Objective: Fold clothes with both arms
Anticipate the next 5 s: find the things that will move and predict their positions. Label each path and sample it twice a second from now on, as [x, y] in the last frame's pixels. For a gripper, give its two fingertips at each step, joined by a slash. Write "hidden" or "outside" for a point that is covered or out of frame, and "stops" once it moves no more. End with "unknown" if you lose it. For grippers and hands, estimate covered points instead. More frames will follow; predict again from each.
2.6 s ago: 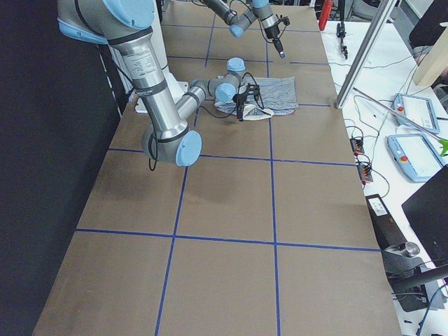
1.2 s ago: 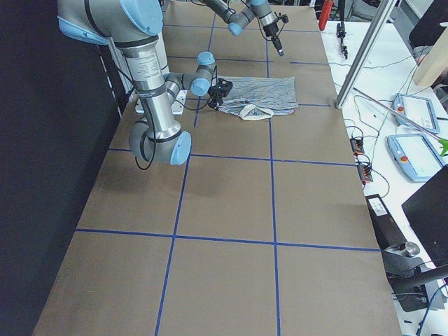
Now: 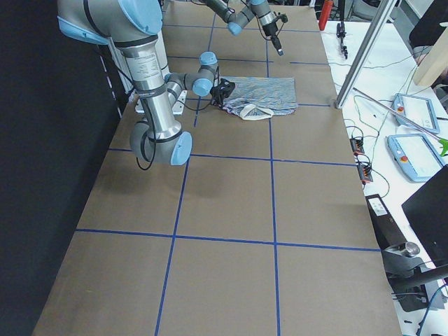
robot's left gripper: [280, 55]/[281, 57] [280, 55]/[281, 57] [273, 55]/[275, 56] [240, 65]/[243, 65] [220, 75]/[223, 77] [215, 77]/[218, 79] [214, 77]/[217, 80] [214, 78]/[216, 80] [214, 79]/[215, 81] [214, 79]/[214, 79] [211, 69]/[211, 69]
robot's right gripper: [221, 108]/[221, 108] [222, 104]/[221, 105] [220, 103]/[219, 103] [216, 103]/[216, 103] [216, 103]/[215, 104] [216, 103]/[215, 103] [216, 103]/[215, 103] [216, 103]/[215, 104] [215, 103]/[215, 104] [215, 104]/[215, 104] [209, 96]/[209, 97]

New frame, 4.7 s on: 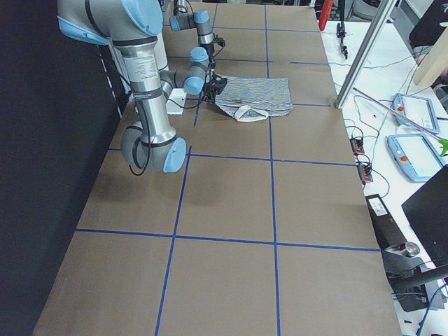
striped shirt: [253, 97] [252, 98] [253, 99] [259, 98] [262, 99] [266, 99] stops
robot's left gripper: [213, 77]/[213, 77] [212, 65]/[212, 65] [242, 62]/[242, 62] [266, 66]/[266, 66] [285, 71]/[285, 73] [288, 69]/[290, 70] [269, 84]/[269, 84] [273, 90]/[273, 90] [292, 81]/[292, 81] [299, 66]/[299, 66] [296, 34]/[296, 34]
robot's right gripper: [214, 103]/[214, 103] [211, 92]/[211, 92] [242, 88]/[241, 88] [271, 91]/[271, 91] [292, 102]/[290, 104] [305, 96]/[298, 106] [301, 95]/[293, 108] [298, 98]/[290, 111] [296, 100]/[288, 113] [296, 115]/[289, 129] [301, 157]/[298, 174]

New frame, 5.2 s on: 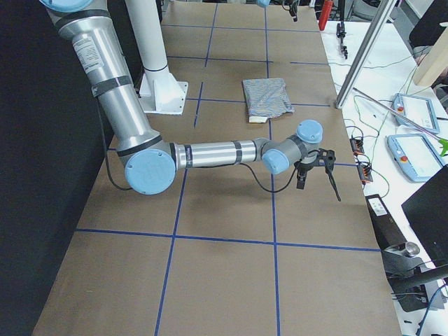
robot's left gripper: [295, 17]/[295, 17] outside outside outside outside outside stops
robot's right gripper: [302, 175]/[301, 195] [278, 211]/[281, 235] [246, 205]/[248, 229] [238, 213]/[239, 237] [236, 215]/[237, 239] [236, 216]/[237, 239] [236, 213]/[237, 237] [236, 213]/[237, 237] [242, 210]/[245, 233] [253, 196]/[257, 217] [237, 206]/[240, 228]

